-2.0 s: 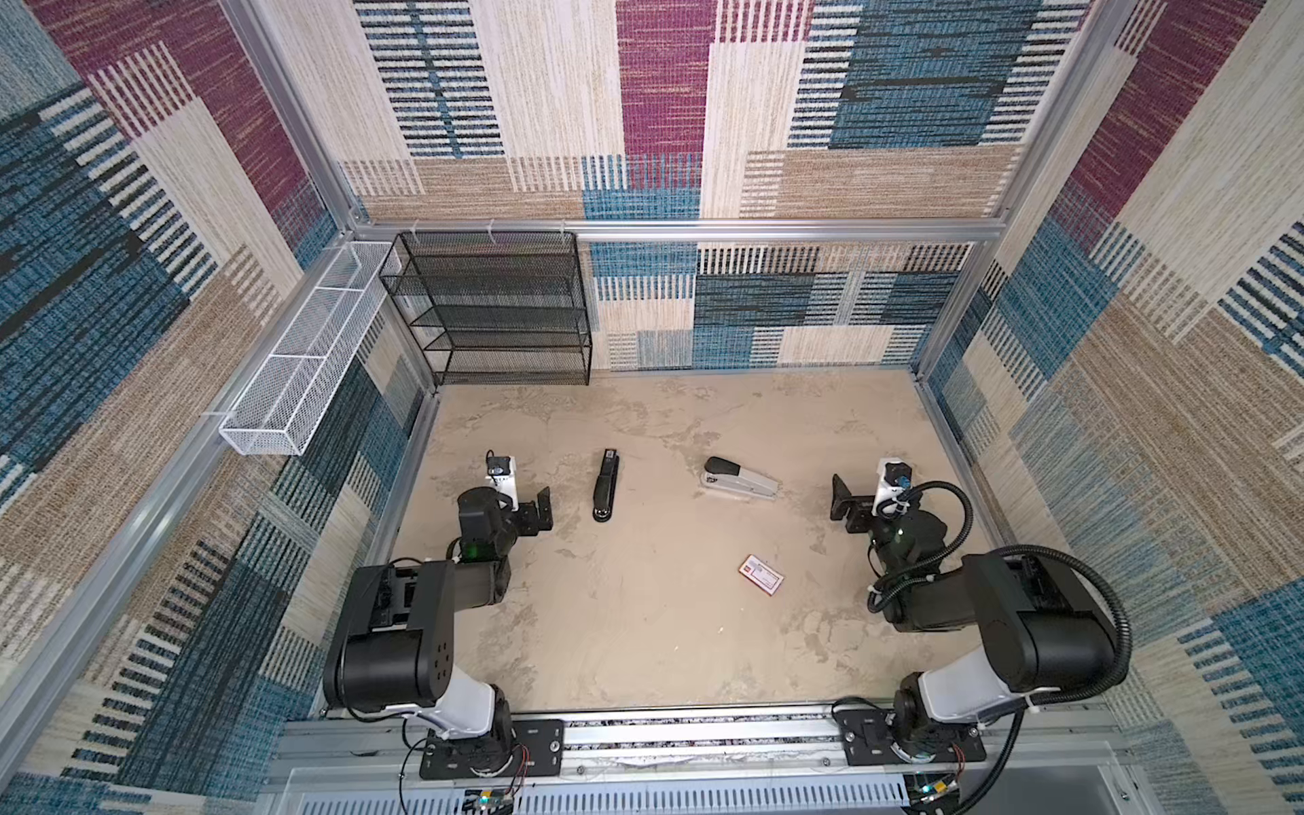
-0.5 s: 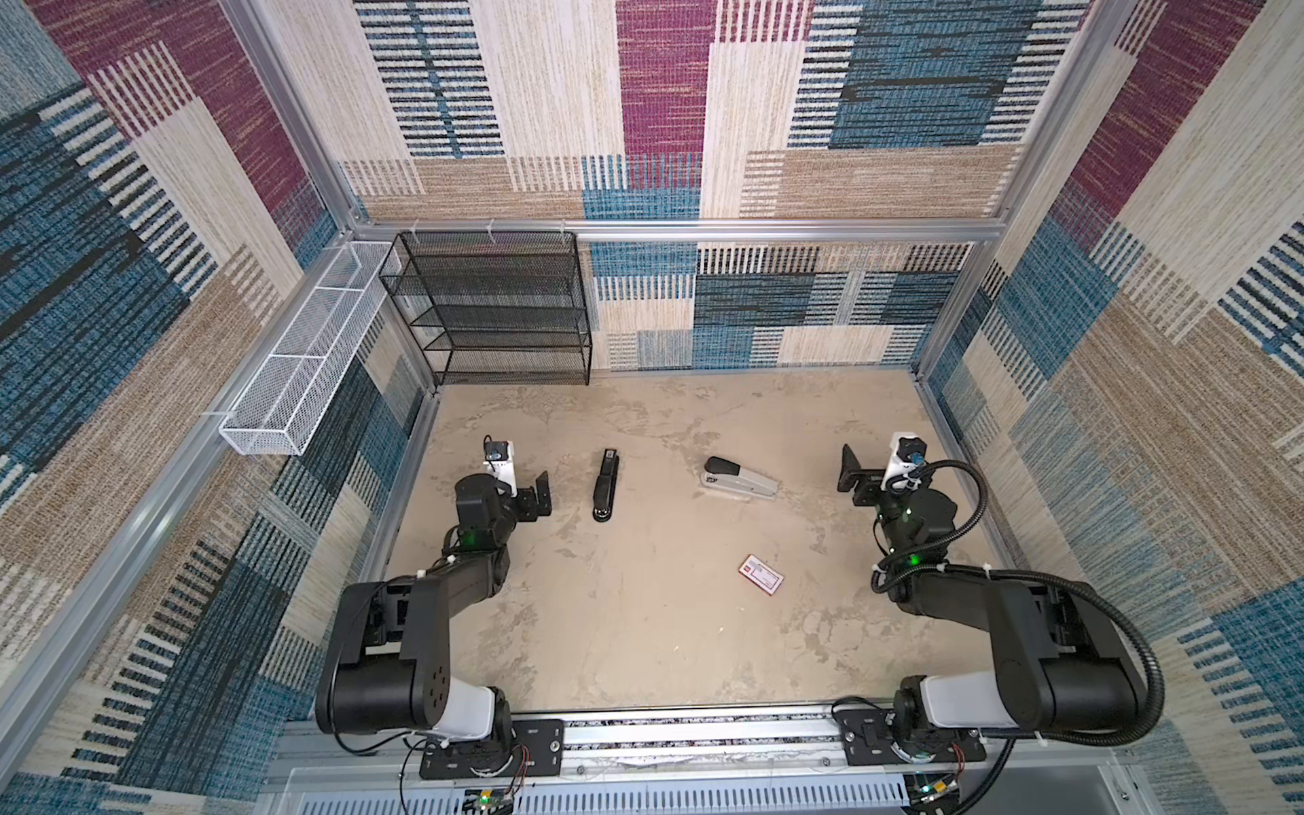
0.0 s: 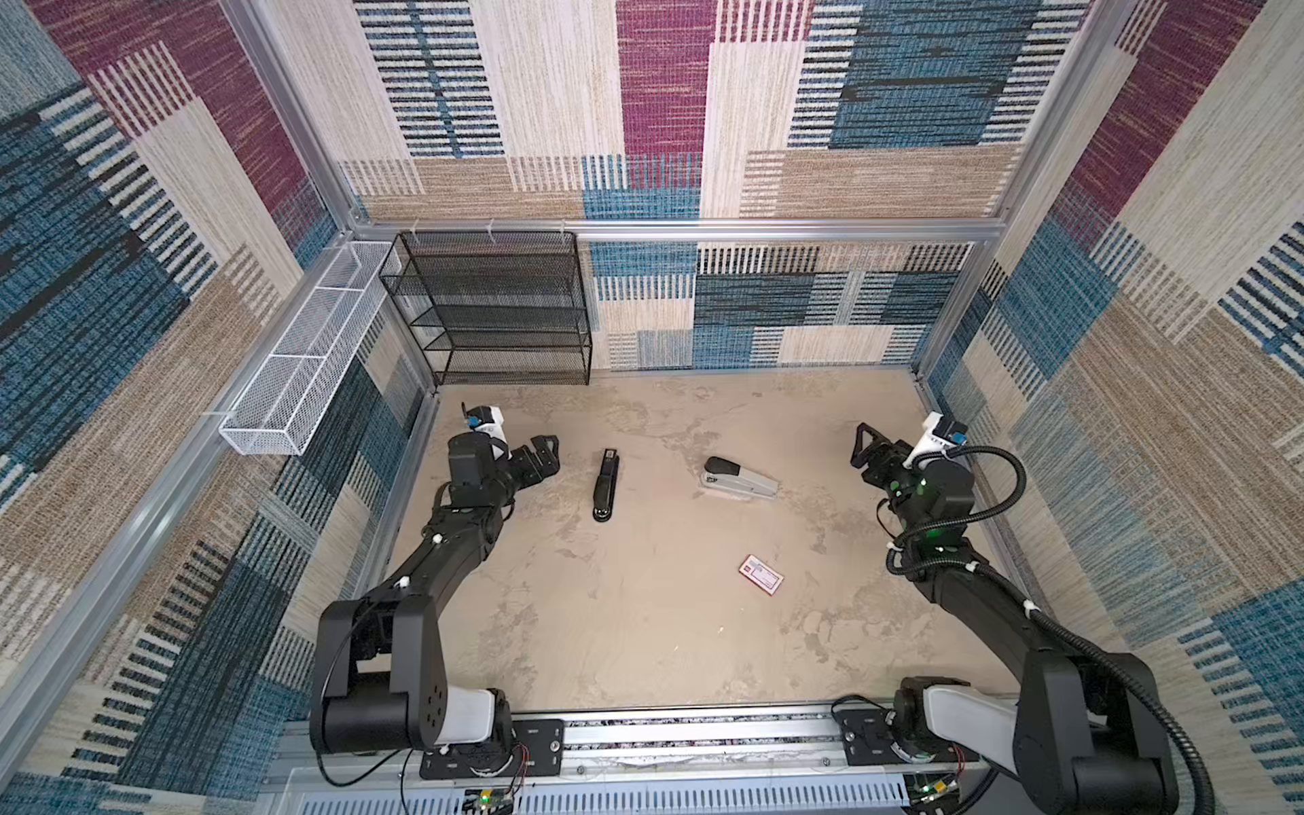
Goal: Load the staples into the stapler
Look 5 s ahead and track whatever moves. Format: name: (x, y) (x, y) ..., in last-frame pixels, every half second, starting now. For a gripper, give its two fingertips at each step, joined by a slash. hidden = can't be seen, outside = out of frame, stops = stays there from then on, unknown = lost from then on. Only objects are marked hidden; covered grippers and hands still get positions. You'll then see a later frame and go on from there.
grey stapler: (740, 479) (740, 479) (740, 479) (736, 481) (718, 493) (709, 498) (707, 499) (707, 499) (703, 499) stops
robot's left gripper: (515, 456)/(556, 440) (542, 476)/(575, 455) (604, 485)/(620, 475) (628, 514)/(644, 506) (646, 513)/(661, 506) (667, 495)/(689, 489) (689, 486)/(717, 487) (696, 480)/(720, 483) (703, 477)/(718, 479) stops
robot's right gripper: (863, 425)/(897, 442) (831, 437)/(863, 450) (787, 432)/(812, 441) (749, 459)/(772, 464) (723, 504)/(741, 506) (705, 533)/(721, 532) (748, 506)/(773, 508) (768, 498)/(794, 509) (765, 500)/(788, 511) (742, 497)/(755, 505) (729, 492)/(736, 501)

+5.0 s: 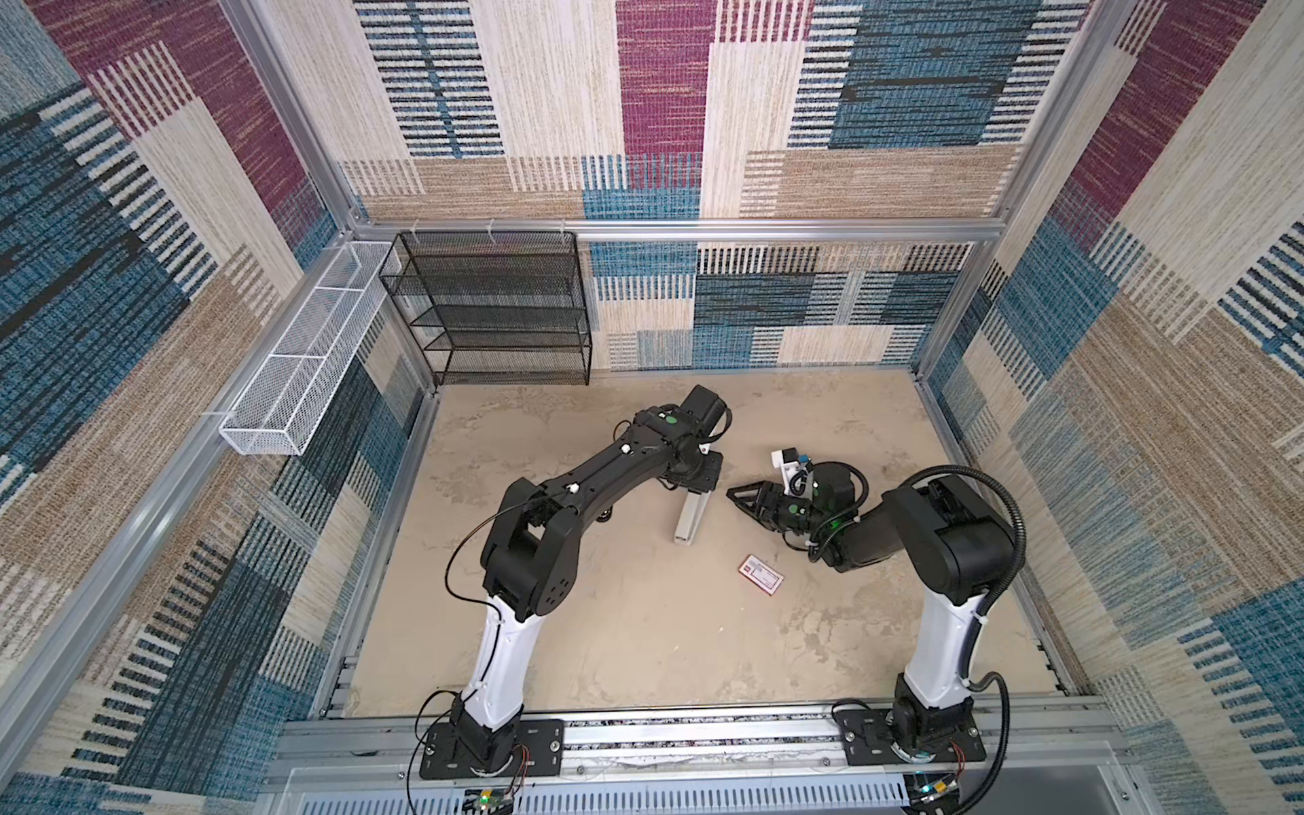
grey stapler: (697, 505) (704, 509) (706, 509) (708, 509) (712, 505) (709, 507) (702, 517) (694, 521) (680, 520) (667, 524) (666, 524)
robot's left gripper: (694, 478)/(708, 482) (703, 480)/(717, 483) (708, 481)/(722, 485) (700, 484)/(715, 488) (684, 499)/(699, 503) (667, 537)/(681, 541) (656, 571)/(671, 575) (650, 586)/(665, 590) (645, 586)/(660, 589) (630, 594)/(654, 598) (635, 589)/(661, 594)
robot's right gripper: (729, 492)/(736, 501) (721, 486)/(726, 494) (717, 486)/(719, 490) (718, 484)/(719, 486) (726, 474)/(727, 475) (730, 472)/(730, 474) (728, 472)/(729, 474) (728, 469)/(730, 473) (734, 463)/(737, 469) (740, 470)/(746, 477) (743, 472)/(750, 478)

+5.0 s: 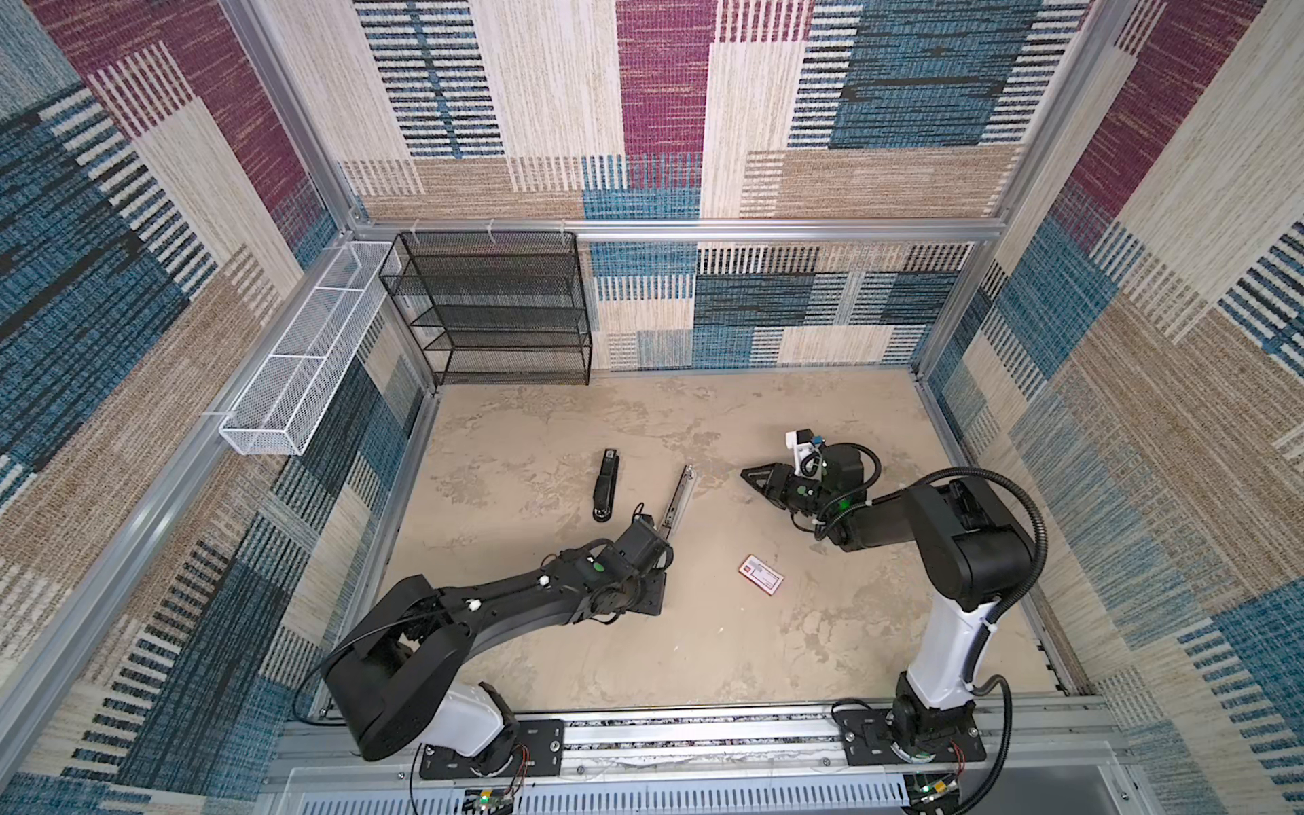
grey stapler: (666, 524) (680, 522) (690, 525) (691, 526) (686, 524) (676, 532) (682, 536) (696, 526) (704, 506) stops
robot's left gripper: (635, 589)/(661, 594) (691, 580)/(714, 586) (735, 541)/(758, 548) (689, 496)/(714, 503) (659, 486)/(682, 493) (650, 510)/(672, 517) (660, 539)/(684, 546) (685, 538)/(695, 541) (700, 513)/(711, 514) (694, 504)/(718, 505) (661, 521)/(687, 524)
robot's right gripper: (743, 472)/(750, 478) (752, 486)/(763, 492) (769, 485)/(787, 494) (758, 506)/(773, 511) (721, 554)/(735, 557) (710, 536)/(725, 539) (714, 502)/(732, 507) (745, 502)/(763, 509) (761, 506)/(781, 513) stops

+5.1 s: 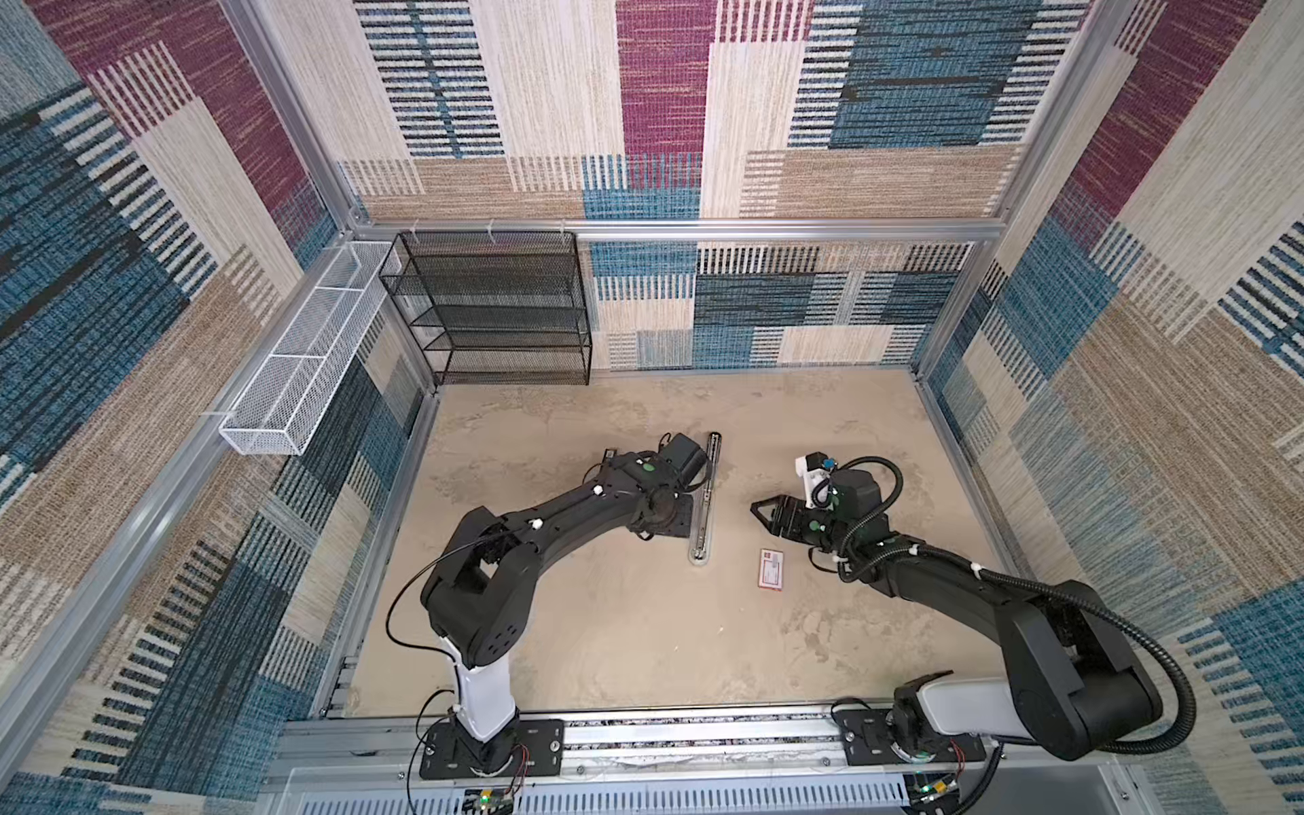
black stapler: (605, 485) (605, 485) (605, 485) (608, 495) (616, 506) (630, 518) (631, 515) (633, 515) (634, 515) (637, 512) (650, 514)
robot's left gripper: (650, 521)/(680, 524) (593, 487)/(626, 488) (592, 490)/(615, 491) (598, 500)/(612, 500) (609, 515)/(624, 515) (623, 524)/(638, 522) (626, 520)/(641, 517) (630, 523)/(645, 519) (632, 522)/(646, 517) (630, 523)/(645, 517) (630, 508)/(645, 502)
robot's right gripper: (751, 508)/(771, 513) (716, 526)/(734, 527) (671, 531)/(688, 529) (655, 524)/(674, 524) (681, 518)/(706, 521) (669, 528)/(687, 529) (655, 539)/(667, 540) (647, 539)/(656, 540) (645, 541)/(651, 542) (647, 536)/(647, 536) (665, 549)/(666, 550)

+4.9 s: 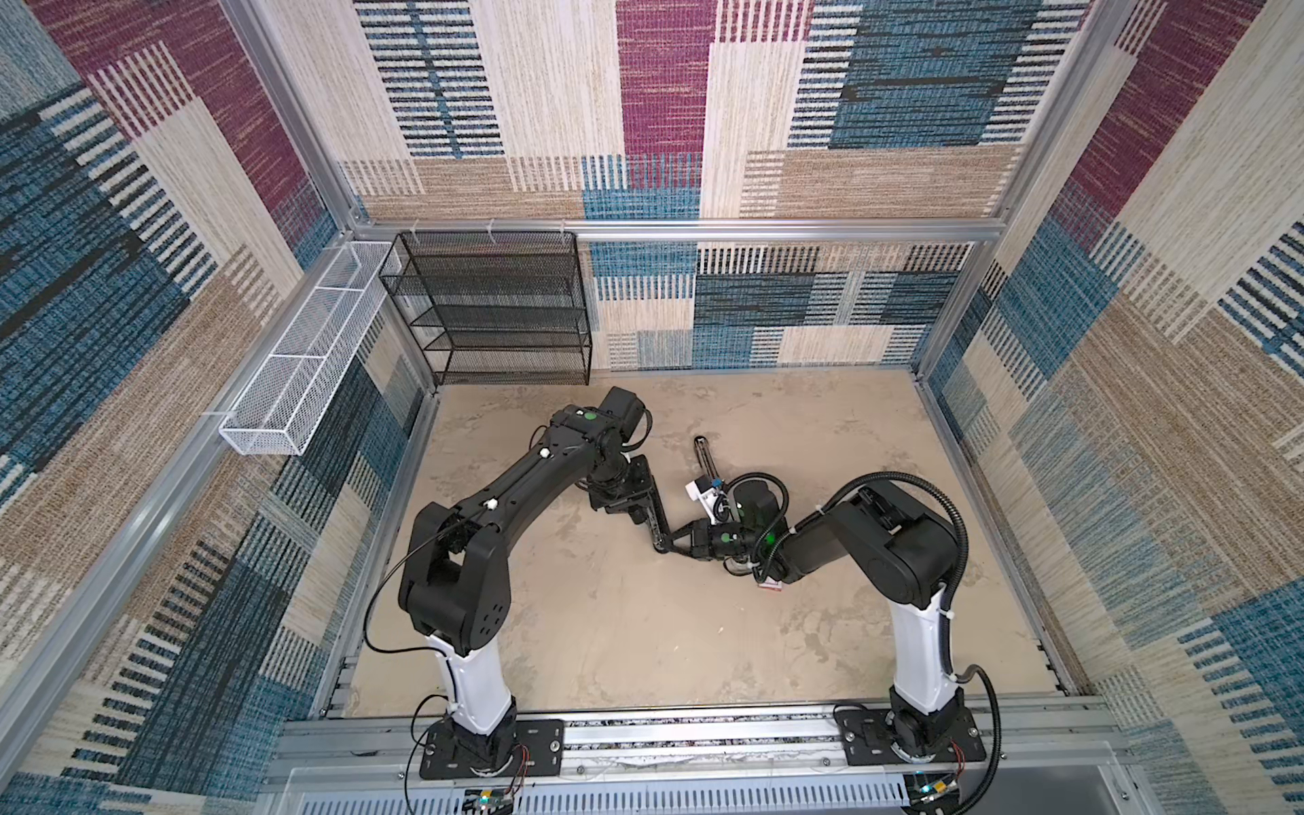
black stapler: (650, 513) (649, 515) (647, 512) (642, 513) (630, 525) (613, 542) (609, 543) (605, 545) (601, 546) (607, 546) (614, 542)
robot's left gripper: (631, 508)/(646, 502) (622, 495)/(637, 489) (614, 477)/(627, 470) (607, 451)/(620, 446) (606, 460)/(619, 455) (587, 480)/(601, 475) (572, 491)/(585, 486) (568, 479)/(589, 470) (570, 510)/(595, 500) (594, 567)/(621, 558) (612, 565)/(625, 562)
robot's right gripper: (663, 548)/(665, 548) (669, 560)/(671, 560) (675, 572)/(677, 572) (678, 586)/(679, 585) (678, 588)/(679, 587) (678, 586)/(682, 584) (683, 581)/(690, 580) (684, 579)/(693, 578) (689, 559)/(703, 557) (700, 539)/(719, 535) (713, 528)/(734, 526)

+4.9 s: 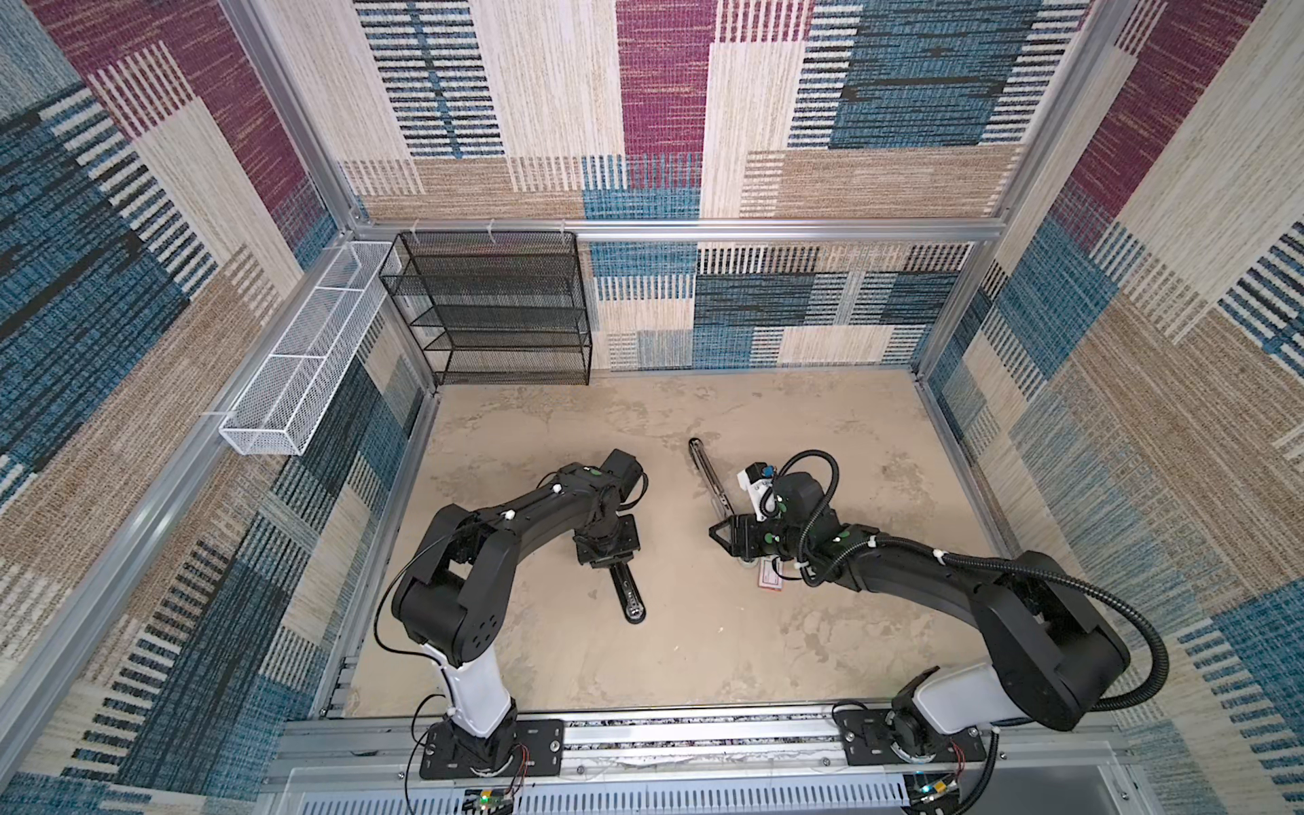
black stapler: (611, 546) (623, 527) (634, 500) (636, 485) stops
red and white staple box: (770, 568) (770, 568) (770, 568) (770, 568) (770, 568) (770, 568) (770, 568) (770, 568) (757, 588) (750, 595) (746, 597)
robot's left gripper: (611, 566)/(625, 562) (614, 556)/(626, 554) (631, 509)/(643, 510) (629, 497)/(640, 498) (630, 500)/(641, 501) (631, 492)/(646, 493) (623, 493)/(644, 494) (629, 534)/(651, 534) (634, 538)/(656, 537) (641, 543)/(663, 542) (661, 547)/(682, 547)
robot's right gripper: (710, 532)/(731, 530) (720, 515)/(743, 515) (721, 506)/(743, 508) (710, 514)/(726, 516) (708, 492)/(723, 494) (712, 497)/(733, 500) (734, 509)/(767, 513) (757, 552)/(792, 556) (737, 567)/(761, 567) (730, 581)/(760, 577) (745, 622)/(769, 622)

